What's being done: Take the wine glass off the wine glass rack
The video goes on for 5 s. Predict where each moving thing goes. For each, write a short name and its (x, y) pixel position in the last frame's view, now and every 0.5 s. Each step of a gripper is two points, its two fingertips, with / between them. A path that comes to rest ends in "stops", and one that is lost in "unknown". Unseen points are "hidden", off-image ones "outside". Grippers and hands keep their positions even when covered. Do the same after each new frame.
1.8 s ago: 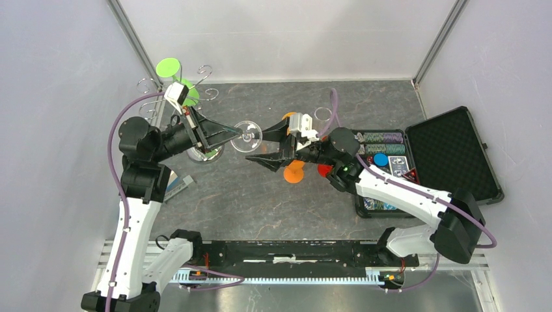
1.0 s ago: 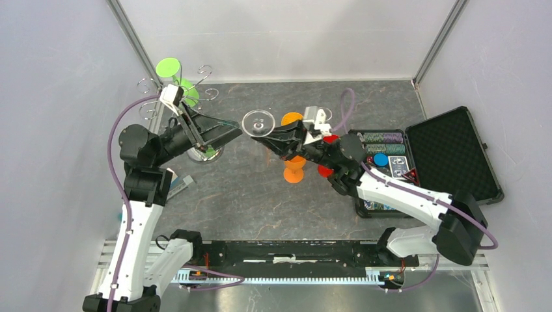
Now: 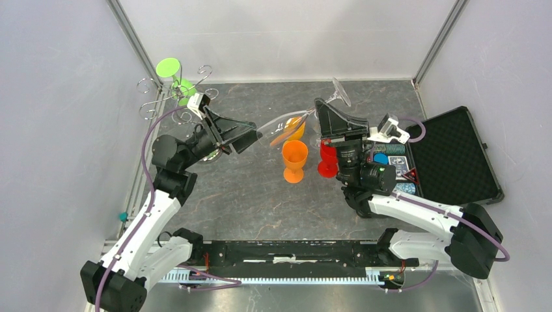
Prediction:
clear wine glass: (300, 116) (298, 115) (296, 114) (294, 113) (292, 112) (289, 111) (260, 87) (248, 101) (256, 118) (261, 128) (266, 129)
robot's left gripper: (262, 131)/(256, 123) (264, 129)/(257, 122) (263, 126)/(263, 126) (264, 126)/(263, 125) (264, 124)/(264, 124) (263, 118)/(263, 118) (251, 97)/(251, 97) (241, 105)/(241, 105) (261, 120)/(261, 120) (267, 129)/(267, 129) (270, 128)/(271, 128)
robot's right gripper: (318, 98)/(318, 98) (316, 98)/(316, 98) (314, 98)/(314, 98) (314, 99)/(314, 99) (312, 100)/(312, 100) (304, 105)/(306, 103) (302, 116)/(305, 112) (311, 123)/(323, 119) (321, 138)/(336, 136) (328, 144)/(344, 144) (326, 146)/(341, 147)

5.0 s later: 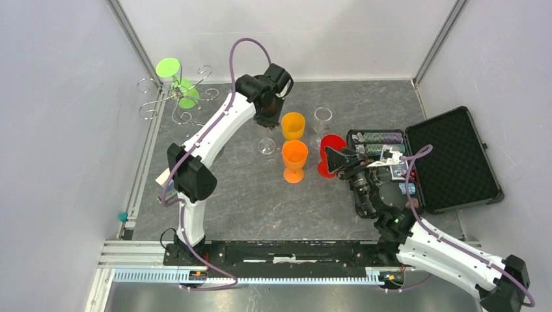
green wine glass: (179, 84) (179, 84) (179, 84) (179, 84) (179, 84) (179, 84) (180, 84) (177, 84) (174, 81) (175, 73) (181, 75)
robot's left gripper: (269, 128)/(271, 128) (264, 119)/(275, 122) (236, 94)/(264, 98) (149, 84)/(176, 71) (155, 80)/(165, 68) (157, 79)/(164, 64) (161, 78)/(165, 67) (166, 71)/(166, 67) (165, 68)/(165, 68) (166, 59)/(166, 59) (175, 61)/(175, 61)

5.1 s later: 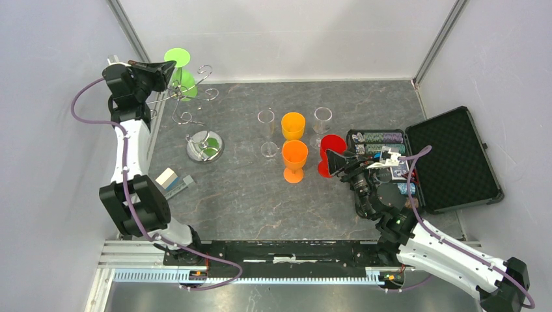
green wine glass: (182, 76) (170, 78) (160, 74) (153, 54) (161, 32) (235, 37) (276, 72) (273, 91) (270, 98) (275, 102) (305, 99)
robot's left gripper: (174, 62)/(174, 62) (161, 62)/(161, 62) (152, 61)/(152, 61) (145, 48)/(145, 48) (149, 29)/(149, 29) (210, 41)/(210, 41) (241, 74)/(241, 74) (232, 97)/(232, 97) (228, 103)/(228, 103) (232, 103)/(229, 103) (249, 111)/(217, 113)
robot's right gripper: (328, 149)/(343, 150) (328, 149)/(343, 150) (329, 150)/(344, 151) (329, 150)/(345, 151) (323, 151)/(341, 150) (316, 150)/(333, 143) (307, 141)/(322, 119) (310, 137)/(314, 105) (302, 134)/(298, 105) (295, 119)/(295, 119) (321, 122)/(321, 122)

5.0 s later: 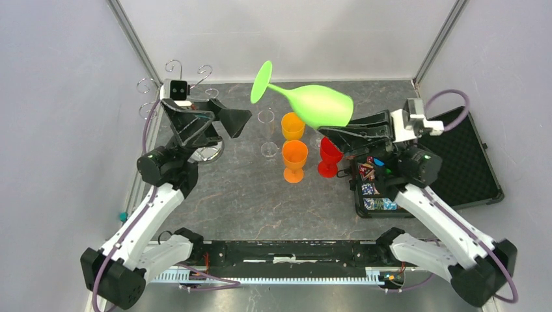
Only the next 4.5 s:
green wine glass: (305, 98) (296, 110) hidden hidden hidden hidden (264, 162) stops
robot's left gripper: (249, 111)/(216, 112) (218, 99)/(222, 100) (178, 118)/(198, 115) (153, 126)/(178, 121) (146, 128)/(174, 123) (150, 127)/(178, 124) (151, 127)/(179, 124) (146, 129)/(174, 126) (154, 144)/(183, 137) (144, 161)/(172, 152)
robot's right gripper: (319, 123)/(319, 123) (304, 125)/(304, 125) (270, 166)/(270, 166) (264, 176)/(264, 176) (267, 179)/(267, 179) (266, 178)/(266, 175) (262, 169)/(264, 160) (266, 161)/(274, 144) (325, 145)/(352, 131) (401, 141)/(435, 147)

